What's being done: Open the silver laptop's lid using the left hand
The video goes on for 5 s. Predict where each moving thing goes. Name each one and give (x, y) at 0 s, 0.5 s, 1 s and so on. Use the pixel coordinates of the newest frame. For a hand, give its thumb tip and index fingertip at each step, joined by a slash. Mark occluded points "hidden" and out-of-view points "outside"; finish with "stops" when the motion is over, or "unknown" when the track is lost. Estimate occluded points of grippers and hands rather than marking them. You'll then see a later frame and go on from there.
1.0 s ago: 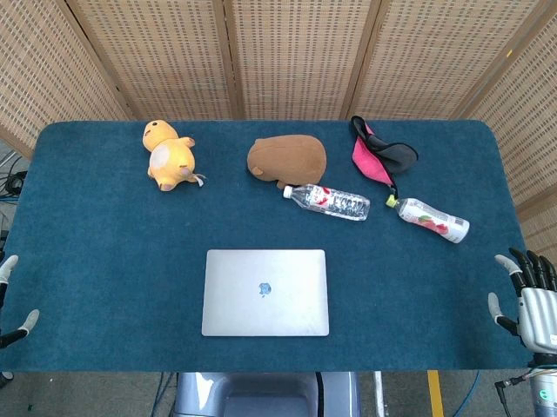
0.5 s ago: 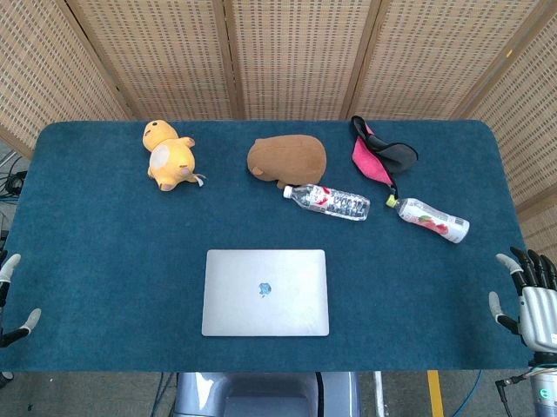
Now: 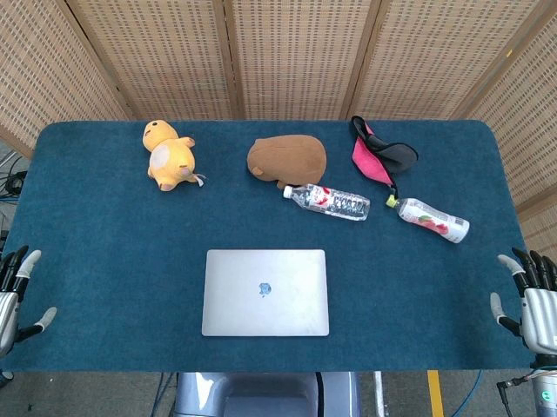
silver laptop: (265, 293) (265, 293) (265, 293) (265, 293) (265, 293) (265, 293) (265, 293) (268, 288) (270, 280) (271, 270) (272, 268)
left robot hand: (54, 309)/(39, 252) (117, 314)/(124, 253) (186, 317)/(214, 267) (235, 326)/(274, 283) (258, 338)/(299, 299) (265, 340)/(304, 303) (265, 339)/(305, 301) (271, 334)/(306, 301) (274, 325)/(311, 296) (278, 304)/(315, 275) (279, 289)/(315, 260)
right robot hand: (494, 295)/(500, 256) (465, 303)/(466, 265) (457, 304)/(457, 267) (455, 305)/(455, 268) (459, 306)/(459, 269) (463, 307)/(463, 269) (466, 307)/(467, 269) (466, 307)/(467, 269) (464, 307)/(465, 269) (446, 313)/(442, 276) (409, 320)/(398, 286)

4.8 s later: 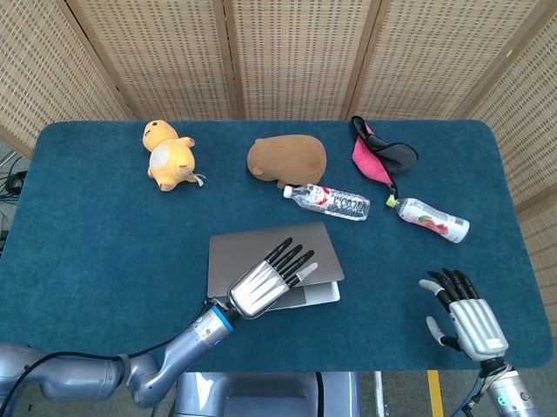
silver laptop: (272, 268) (272, 268) (272, 268) (271, 267) (271, 267) (270, 267) (270, 267) (270, 254) (269, 244) stops
left robot hand: (280, 294)/(317, 265) (277, 283)/(313, 253) (275, 280)/(309, 247) (274, 277)/(307, 243) (271, 270)/(301, 235) (267, 259)/(295, 219) (257, 236)/(280, 192) (239, 212)/(257, 166) (221, 195)/(235, 147) (215, 203)/(230, 150) (162, 230)/(174, 173)
right robot hand: (429, 319)/(420, 282) (379, 321)/(365, 291) (347, 325)/(332, 296) (332, 332)/(318, 304) (327, 336)/(312, 309) (325, 339)/(309, 313) (323, 340)/(307, 314) (324, 339)/(308, 313) (324, 338)/(308, 312) (326, 330)/(311, 302) (357, 307)/(344, 277)

